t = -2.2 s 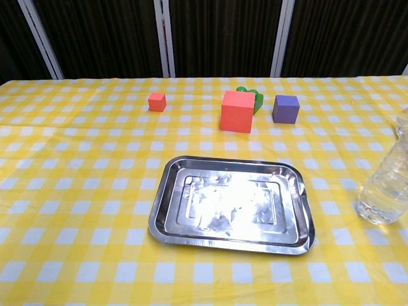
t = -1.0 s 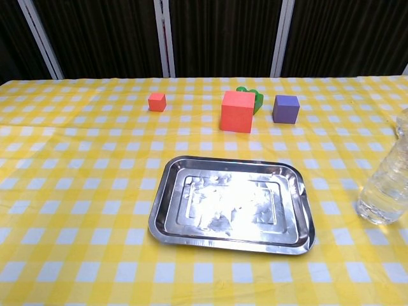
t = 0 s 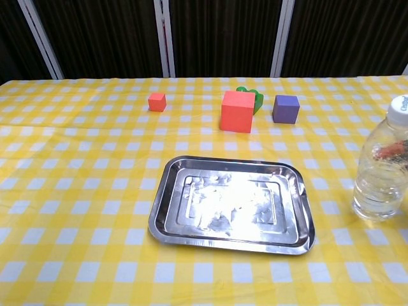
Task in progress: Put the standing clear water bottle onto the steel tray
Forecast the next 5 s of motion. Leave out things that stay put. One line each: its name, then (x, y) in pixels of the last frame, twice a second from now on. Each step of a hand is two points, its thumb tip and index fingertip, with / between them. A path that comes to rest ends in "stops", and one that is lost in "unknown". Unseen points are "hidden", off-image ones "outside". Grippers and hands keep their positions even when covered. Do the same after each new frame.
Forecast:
clear water bottle: (386, 162) (390, 146) (368, 132) (339, 116) (326, 50) (345, 21) (342, 96) (369, 37) (392, 34) (383, 87) (402, 80)
robot hand with orange fingertips: (407, 203)/(375, 154) (393, 161)/(383, 132) (362, 149)/(357, 123) (325, 140)/(320, 113) (311, 66)/(306, 47) outside (333, 113)/(320, 96) (365, 45)/(346, 32) outside (373, 98)/(350, 87) outside

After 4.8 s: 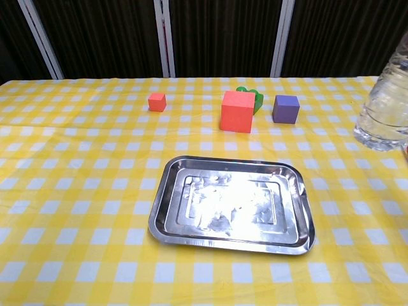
clear water bottle: (402, 80) hidden (354, 89) (382, 91) (407, 140) (320, 139) (261, 141) (251, 150) (259, 165) (260, 171) (260, 171)
robot hand with orange fingertips: outside outside (352, 108)/(333, 84) (381, 98)/(370, 78) outside (289, 168)/(280, 138) (246, 167)/(248, 138) (236, 172)/(242, 143) (246, 198)/(247, 147) (266, 208)/(260, 143) outside

